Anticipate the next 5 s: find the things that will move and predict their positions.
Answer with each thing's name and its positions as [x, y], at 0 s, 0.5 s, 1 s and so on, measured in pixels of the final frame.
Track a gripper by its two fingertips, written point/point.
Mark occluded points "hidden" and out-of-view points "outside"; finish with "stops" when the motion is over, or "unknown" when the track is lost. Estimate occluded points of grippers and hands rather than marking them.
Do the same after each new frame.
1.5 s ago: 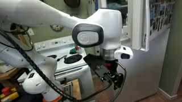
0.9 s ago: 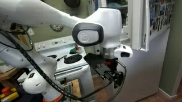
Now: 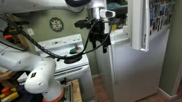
gripper: [105, 53]/[95, 49] [106, 45]/[96, 43] [99, 23]/[92, 26] [99, 19]/[94, 23] outside/[103, 6] outside outside outside outside outside outside

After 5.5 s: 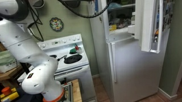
ketchup bottle with white cap: hidden hidden hidden hidden hidden hidden hidden hidden hidden [101, 5] [96, 14]
gripper: outside outside outside outside outside outside outside outside outside [103, 0]/[100, 2] [99, 13]/[95, 13]

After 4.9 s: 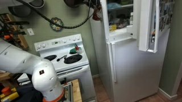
ketchup bottle with white cap: [97, 13] [94, 17] [91, 20] [87, 24] [82, 31] [79, 36] [78, 38] [77, 39] [75, 41] [74, 44] [74, 45]
gripper: [100, 10]/[96, 10] [97, 15]/[93, 15] [96, 15]/[92, 16] [88, 22]/[84, 22] [83, 30]/[80, 30] [81, 35]/[77, 36] [79, 37]/[76, 39] [78, 37]/[75, 38] [76, 39]/[73, 41] [74, 43]/[72, 44] [73, 44]/[71, 45]

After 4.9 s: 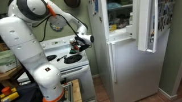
ketchup bottle with white cap: [74, 44] [73, 48] [73, 50] [73, 51] [74, 51] stops
gripper: [73, 44]/[71, 45] [73, 46]/[70, 47] [74, 49]/[71, 50] [76, 48]/[73, 49] [75, 49]/[72, 50] [74, 50]/[72, 51] [75, 50]/[72, 51] [76, 49]/[71, 51] [76, 48]/[71, 50] [76, 48]/[71, 50] [77, 45]/[71, 46]

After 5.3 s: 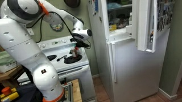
gripper: [77, 42]/[71, 42] [79, 41]/[73, 39] [80, 44]/[73, 42] [80, 44]/[74, 42] [80, 43]/[74, 42] [78, 46]/[72, 45] [79, 47]/[72, 46] [79, 47]/[74, 47] [79, 47]/[75, 47] [77, 47]/[76, 47] [77, 46]/[77, 46]

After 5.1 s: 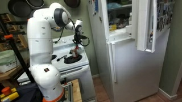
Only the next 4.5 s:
red and white bottle with green top: [77, 48] [75, 44] [72, 41] [71, 39] [71, 40] [70, 39] [69, 38] [68, 38] [72, 37] [77, 33]
gripper: [77, 46]/[77, 46] [75, 42]/[75, 42] [71, 37]/[71, 37] [70, 37]/[70, 37] [70, 37]/[70, 37] [68, 36]/[68, 36] [67, 34]/[66, 34] [67, 35]/[67, 35] [70, 33]/[70, 33] [75, 27]/[75, 27]

